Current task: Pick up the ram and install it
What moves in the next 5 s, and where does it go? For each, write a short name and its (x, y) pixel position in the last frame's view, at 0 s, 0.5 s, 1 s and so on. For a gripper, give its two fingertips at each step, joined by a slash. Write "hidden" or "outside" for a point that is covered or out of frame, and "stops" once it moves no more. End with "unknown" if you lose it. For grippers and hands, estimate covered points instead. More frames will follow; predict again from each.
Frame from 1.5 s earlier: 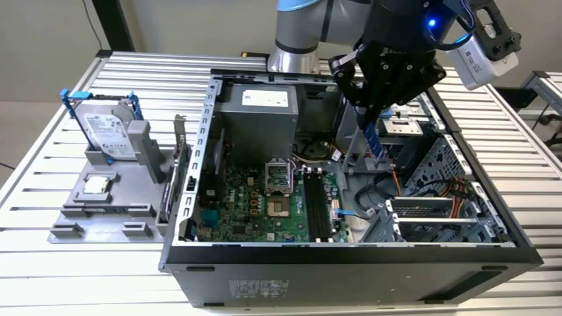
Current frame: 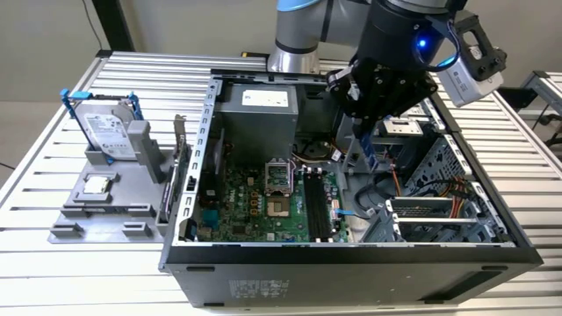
blue RAM stick: (363, 135) (360, 140) (358, 145) (355, 150) (353, 154) (351, 159) (349, 163) (348, 167) (346, 171) stops
gripper: (361, 133)/(361, 133) (359, 138)/(359, 138) (357, 142)/(357, 142) (356, 147)/(356, 147) (355, 151)/(355, 151) (353, 155)/(353, 155) (352, 159)/(352, 159) (350, 163)/(350, 163) (348, 166)/(348, 166) stops

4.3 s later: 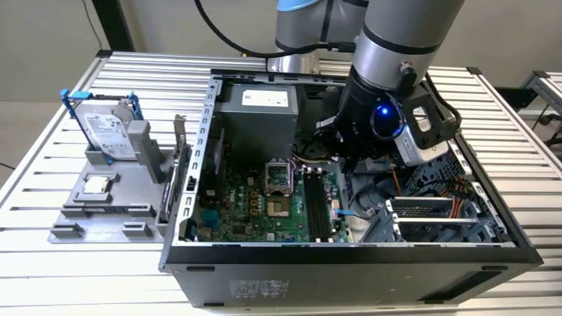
blue RAM stick: (345, 173) (344, 174) (343, 176) (342, 179) (340, 182) (339, 185) (337, 188) (335, 191) (334, 194) (332, 196) (330, 198)
gripper: (347, 169)/(347, 169) (347, 169)/(347, 169) (345, 172)/(345, 172) (344, 176)/(344, 176) (342, 179)/(342, 179) (341, 182)/(341, 182) (340, 185)/(340, 185) (338, 188)/(338, 188) (337, 191)/(337, 191) (335, 193)/(335, 193) (332, 194)/(332, 194)

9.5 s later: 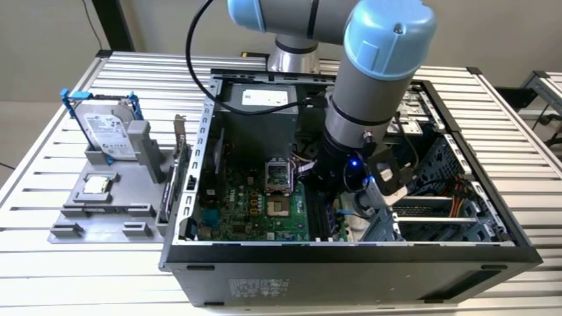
gripper: (327, 200)/(327, 200) (328, 200)/(328, 200) (328, 199)/(328, 199) (327, 199)/(327, 199) (327, 199)/(327, 199) (326, 200)/(326, 200) (326, 201)/(326, 201) (326, 201)/(326, 201) (326, 201)/(326, 201) (351, 198)/(303, 197) (351, 198)/(303, 197)

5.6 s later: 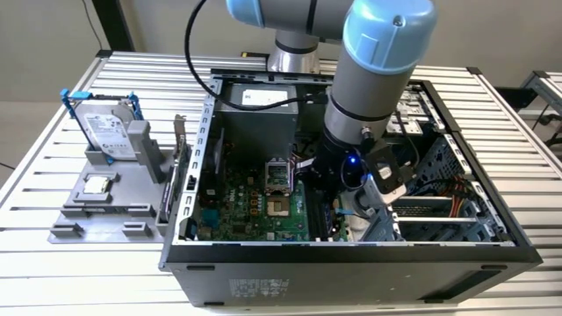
gripper: (352, 195)/(304, 194) (355, 189)/(305, 189) (359, 182)/(307, 181) (359, 181)/(308, 180) (332, 185)/(332, 185) stops

